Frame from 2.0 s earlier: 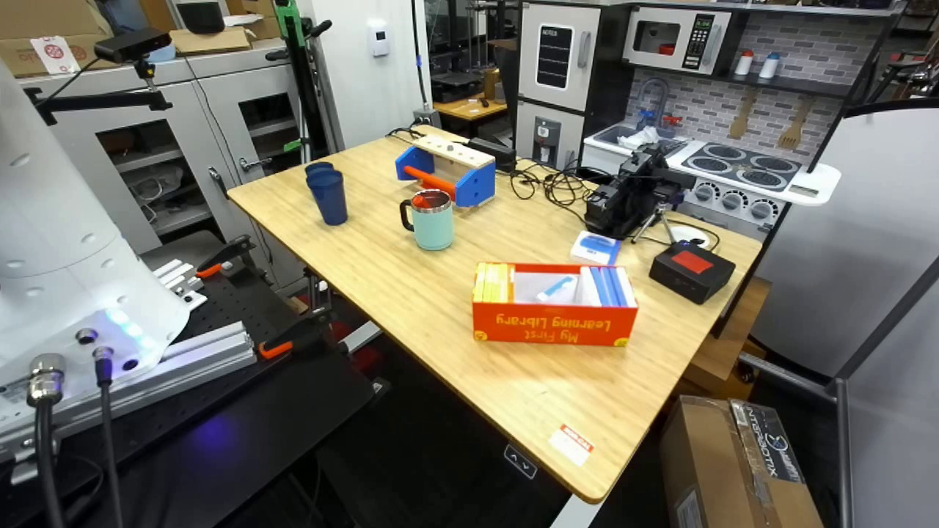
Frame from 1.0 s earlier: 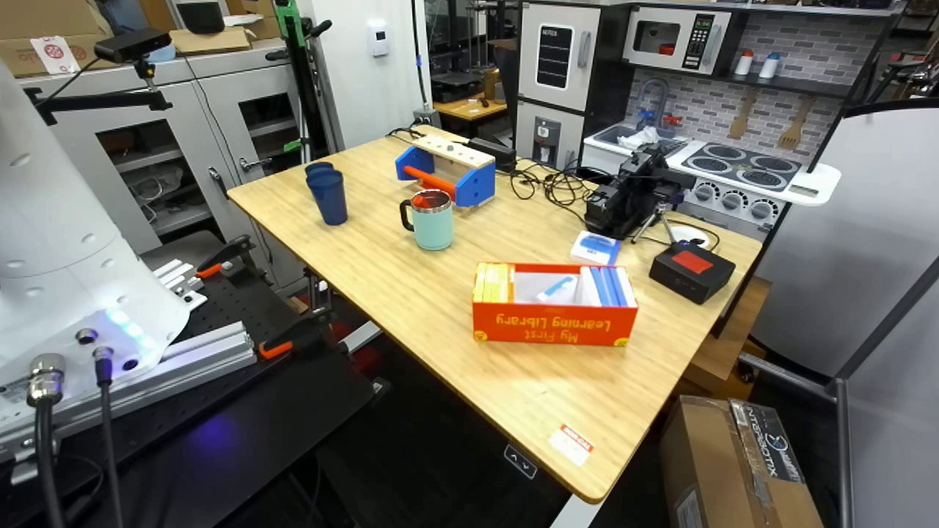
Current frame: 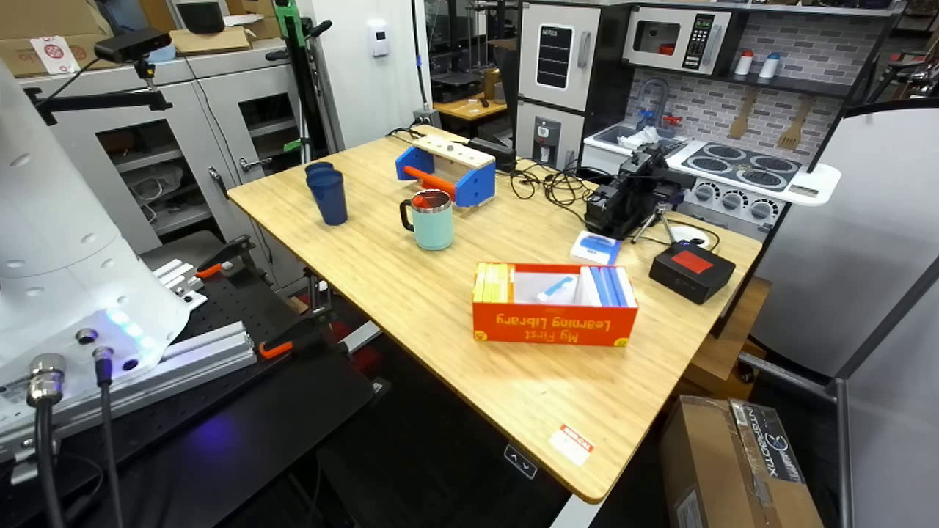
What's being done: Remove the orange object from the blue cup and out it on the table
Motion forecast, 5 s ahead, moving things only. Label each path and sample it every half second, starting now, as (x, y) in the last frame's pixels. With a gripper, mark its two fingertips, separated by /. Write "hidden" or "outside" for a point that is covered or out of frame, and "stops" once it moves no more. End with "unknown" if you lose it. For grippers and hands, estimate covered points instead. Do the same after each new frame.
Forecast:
gripper: outside (289, 15)/outside (389, 35)/(364, 17) (407, 93)/(388, 73) (402, 107)/(381, 86) (402, 106)/(380, 85) (416, 154)/(395, 135) (430, 188)/(411, 169) (433, 197)/(423, 186) (426, 201)/(418, 192) (418, 212)/(412, 204)

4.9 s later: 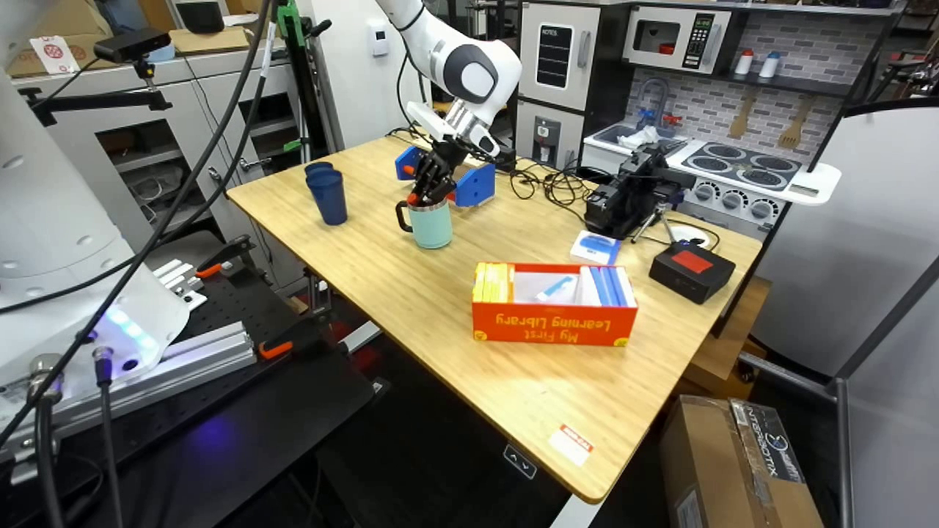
orange-handled screwdriver: (421, 208) (413, 192) (406, 176) (403, 170) (415, 198) (428, 224) (428, 238) (425, 254) (415, 269) (404, 277) (403, 277)
gripper: (419, 210)/(412, 203) (418, 209)/(413, 203) (405, 184)/(401, 177) (395, 161)/(392, 153) (405, 202)/(406, 193) (418, 219)/(422, 213) (417, 232)/(424, 228) (418, 237)/(426, 234) (416, 241)/(437, 233) (417, 233)/(440, 219) (413, 205)/(436, 192)

